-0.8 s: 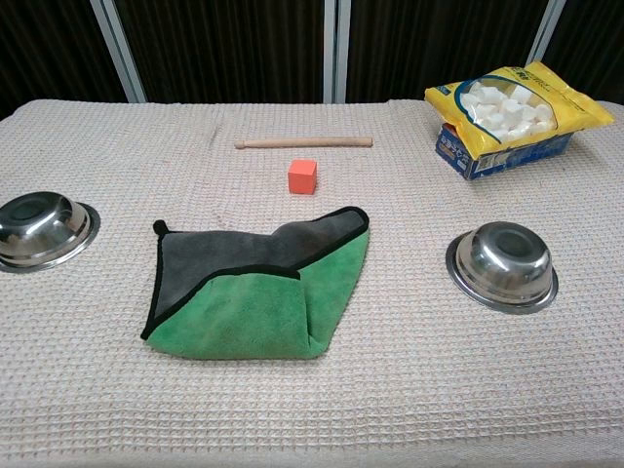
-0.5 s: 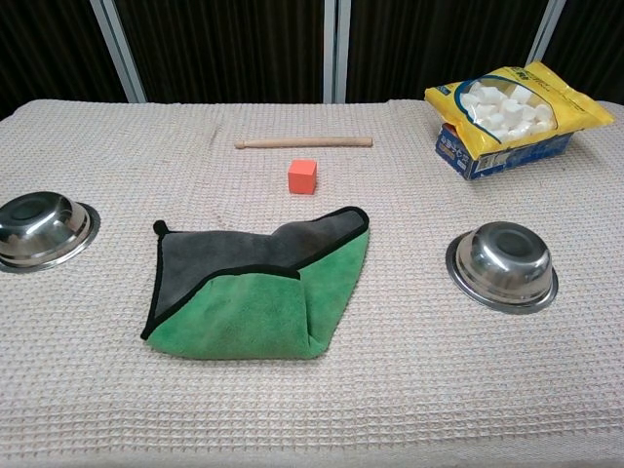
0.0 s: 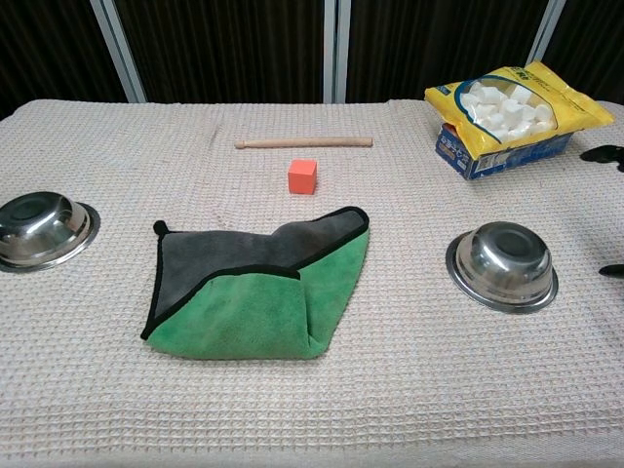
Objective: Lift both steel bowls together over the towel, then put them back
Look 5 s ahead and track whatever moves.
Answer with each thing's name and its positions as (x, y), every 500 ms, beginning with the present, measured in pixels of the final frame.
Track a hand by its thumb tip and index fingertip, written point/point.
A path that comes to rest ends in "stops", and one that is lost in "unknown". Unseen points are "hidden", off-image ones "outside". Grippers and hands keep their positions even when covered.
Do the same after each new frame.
steel bowl: (41, 231) (41, 231) (41, 231) (41, 229) (34, 185) (33, 48) (91, 32) (121, 18) (126, 0) (98, 5) (18, 110)
steel bowl: (503, 266) (503, 266) (503, 266) (503, 264) (501, 227) (453, 93) (325, 29) (239, 13) (216, 1) (257, 11) (464, 135)
left robot hand: outside (0, 255)/(49, 162) (8, 258)/(63, 181) (18, 258)/(76, 195) (27, 210)/(57, 140) (17, 52)/(20, 0) (65, 8)/(66, 0) (108, 10)/(102, 0) (112, 0)/(112, 0) (89, 0)/(86, 0) outside
right robot hand: (600, 271)/(580, 156) (521, 292)/(488, 193) (511, 297)/(477, 203) (506, 297)/(473, 209) (499, 259)/(481, 182) (444, 100)/(458, 49) (322, 6)/(344, 0) (242, 0)/(259, 0) (222, 0)/(239, 0) (257, 0)/(277, 0) (458, 153)/(464, 87)

